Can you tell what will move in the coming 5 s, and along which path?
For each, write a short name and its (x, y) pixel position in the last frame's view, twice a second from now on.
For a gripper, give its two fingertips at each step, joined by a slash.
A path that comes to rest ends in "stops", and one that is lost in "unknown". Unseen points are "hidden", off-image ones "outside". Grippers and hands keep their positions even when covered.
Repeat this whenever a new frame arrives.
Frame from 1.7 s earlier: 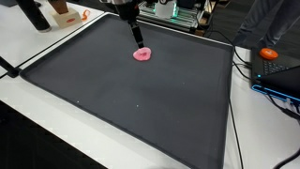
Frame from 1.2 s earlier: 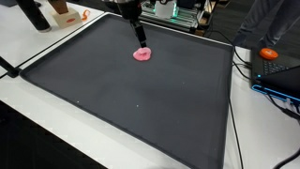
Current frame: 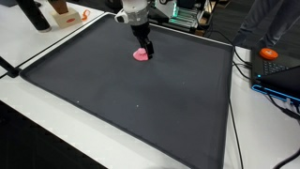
gripper: (143, 49)/(150, 58) (145, 53)/(148, 57) (147, 55)/(148, 56) (146, 53)/(149, 57) (142, 47)/(150, 56) (141, 41)/(150, 51) (140, 36)/(152, 46) (142, 39)/(159, 47) (141, 50)/(159, 54) (140, 52)/(159, 54) (141, 56)/(159, 57)

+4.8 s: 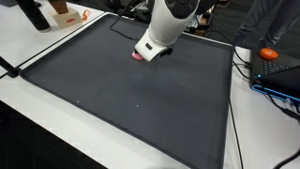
gripper: (141, 55)/(159, 55) (141, 57)/(159, 58) (136, 53)/(155, 55) (127, 47)/(146, 53) (118, 40)/(133, 49) (115, 34)/(124, 44) (124, 31)/(125, 40) (132, 35)/(127, 44) (137, 38)/(129, 46) (140, 39)/(131, 46) (141, 40)/(131, 47)

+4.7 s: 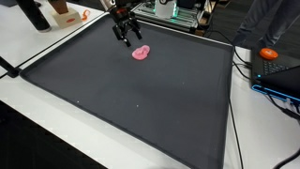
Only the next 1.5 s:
gripper: (141, 40)/(131, 47) (142, 40)/(133, 47) (142, 40)/(137, 47) (136, 37)/(137, 45)

